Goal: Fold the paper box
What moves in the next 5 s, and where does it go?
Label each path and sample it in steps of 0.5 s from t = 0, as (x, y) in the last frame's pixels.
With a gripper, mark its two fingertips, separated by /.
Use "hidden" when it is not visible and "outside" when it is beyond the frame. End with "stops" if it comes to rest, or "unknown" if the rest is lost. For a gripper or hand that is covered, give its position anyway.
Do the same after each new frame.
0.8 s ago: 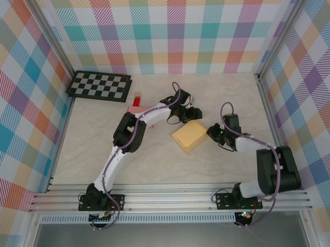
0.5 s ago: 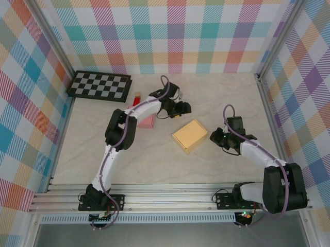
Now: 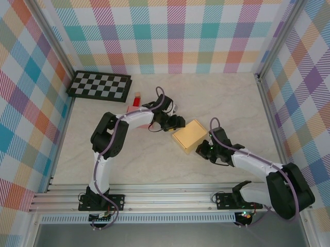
yellow paper box: (190, 136) (189, 137) (189, 137) (188, 138) (194, 137) (197, 130) stops
robot's left gripper: (176, 129)/(184, 127) (176, 132)/(184, 130) (174, 136)/(182, 133) (174, 136)/(182, 132) (180, 127)/(188, 124) (177, 109)/(187, 106) (152, 103)/(163, 101) (100, 131)/(117, 126) (97, 128)/(114, 124) (105, 127)/(122, 125) (103, 123)/(121, 122)
robot's right gripper: (197, 151)/(197, 151) (190, 152)/(191, 153) (187, 155)/(187, 155) (185, 153)/(185, 153) (183, 150)/(183, 150) (185, 136)/(185, 136) (189, 131)/(191, 131) (224, 119)/(243, 124) (226, 124)/(244, 128) (217, 117)/(234, 117) (217, 118)/(234, 117)

